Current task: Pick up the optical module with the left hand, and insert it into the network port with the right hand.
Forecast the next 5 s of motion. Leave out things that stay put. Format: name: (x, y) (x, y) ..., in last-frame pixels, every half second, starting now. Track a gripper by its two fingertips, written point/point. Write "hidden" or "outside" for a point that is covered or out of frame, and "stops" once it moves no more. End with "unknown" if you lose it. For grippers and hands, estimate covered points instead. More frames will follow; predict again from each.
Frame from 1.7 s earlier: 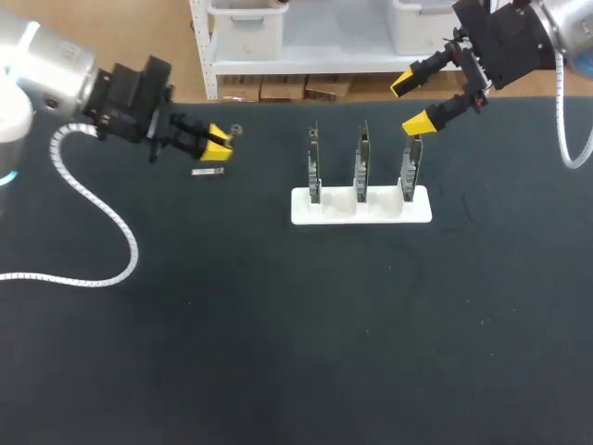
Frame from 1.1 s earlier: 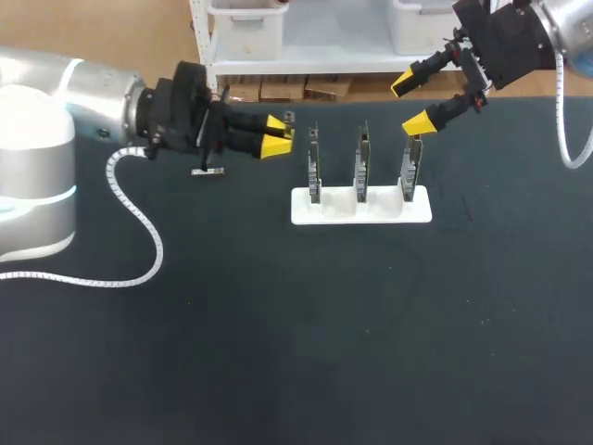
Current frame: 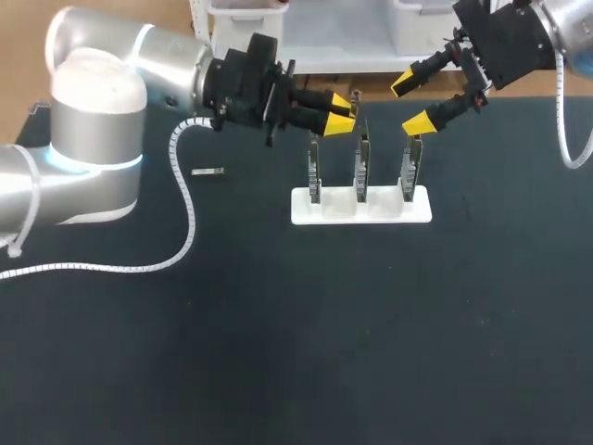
silver optical module: (355, 104) (356, 105) (356, 100) (381, 89) (375, 104) (374, 95) (376, 100) (375, 105) stops
robot's left gripper: (355, 115)/(353, 122) (355, 116)/(354, 123) (356, 110)/(355, 116) (378, 101)/(378, 108) (374, 116)/(374, 122) (374, 108)/(374, 114) (375, 111)/(375, 117) (374, 118)/(374, 124) stops
robot's right gripper: (406, 128)/(395, 92) (406, 128)/(395, 92) (406, 128)/(395, 92) (406, 128)/(395, 92) (406, 128)/(395, 92) (406, 128)/(395, 92) (406, 128)/(395, 92) (406, 128)/(395, 92) (405, 123)/(395, 87) (397, 116)/(382, 76) (378, 126)/(365, 87)

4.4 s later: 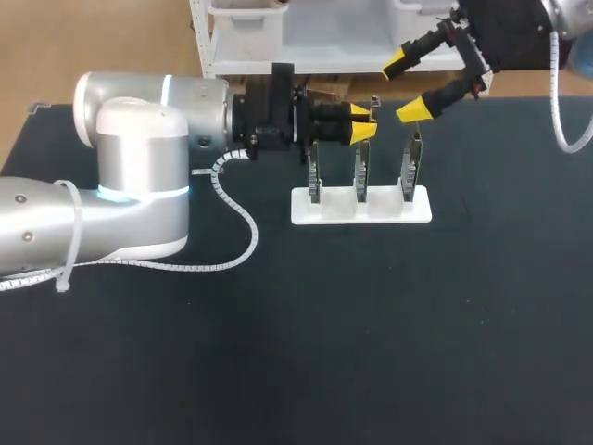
robot's left gripper: (373, 120)/(374, 126) (373, 120)/(374, 126) (373, 120)/(374, 126) (373, 120)/(374, 126) (373, 120)/(374, 126) (373, 120)/(374, 126) (373, 120)/(374, 126) (372, 119)/(373, 126) (372, 111)/(375, 136) (370, 100)/(375, 146) (348, 92)/(351, 134)
robot's right gripper: (400, 114)/(386, 74) (384, 124)/(370, 84) (377, 123)/(366, 84) (380, 122)/(368, 84) (376, 123)/(363, 85) (374, 120)/(361, 83) (373, 117)/(362, 86) (368, 104)/(366, 99) stops

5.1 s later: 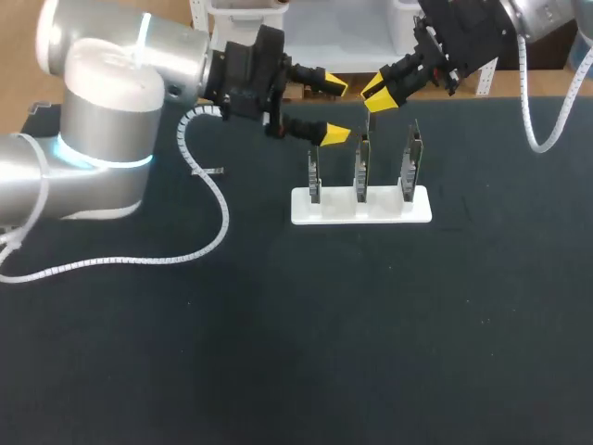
silver optical module: (372, 114) (372, 114) (370, 119) (368, 123) stops
robot's left gripper: (344, 91)/(346, 133) (328, 86)/(328, 127) stops
robot's right gripper: (368, 104)/(366, 98) (368, 104)/(366, 98) (367, 103)/(365, 97) (363, 114)/(361, 109) (362, 114)/(360, 109) (358, 113)/(356, 108) (359, 113)/(357, 108) (361, 111)/(359, 105) (361, 114)/(359, 108) stops

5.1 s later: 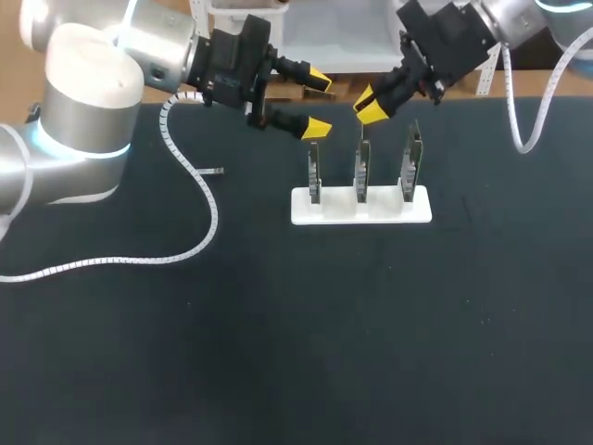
silver optical module: (365, 124) (365, 130) (364, 129) (365, 129) (365, 129) (365, 132) (365, 137) (364, 142) stops
robot's right gripper: (361, 117)/(358, 111) (361, 124)/(359, 119) (362, 131)/(354, 112) (368, 123)/(355, 91) (363, 111)/(358, 99) (361, 107)/(361, 107) (362, 119)/(362, 118) (362, 126)/(362, 126) (362, 129)/(362, 129) (364, 120)/(363, 118) (396, 118)/(386, 94)

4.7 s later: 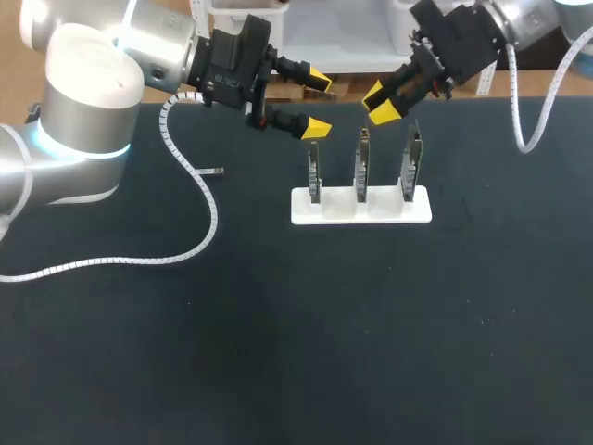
robot's left gripper: (328, 86)/(327, 127) (328, 86)/(327, 127) (328, 86)/(327, 127) (328, 86)/(327, 127) (328, 86)/(327, 127) (328, 86)/(327, 127) (307, 82)/(301, 128) (254, 113)/(244, 155) (259, 118)/(252, 161) (254, 120)/(247, 165) (231, 143)/(224, 180)
robot's right gripper: (371, 117)/(367, 106) (413, 120)/(400, 90) (444, 124)/(430, 93) (452, 128)/(438, 95) (471, 133)/(457, 100) (474, 135)/(461, 102) stops

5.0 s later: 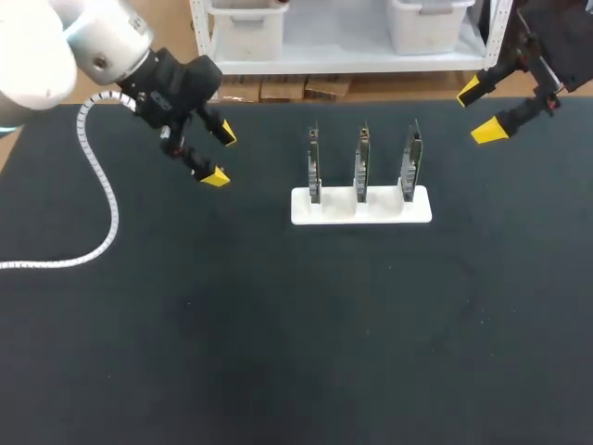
robot's left gripper: (231, 143)/(224, 180) (211, 154)/(205, 185) (214, 162)/(206, 191) (213, 154)/(210, 184) (201, 164)/(200, 193) (194, 156)/(195, 185) (200, 157)/(198, 186) (201, 161)/(200, 189) (197, 162)/(196, 189) stops

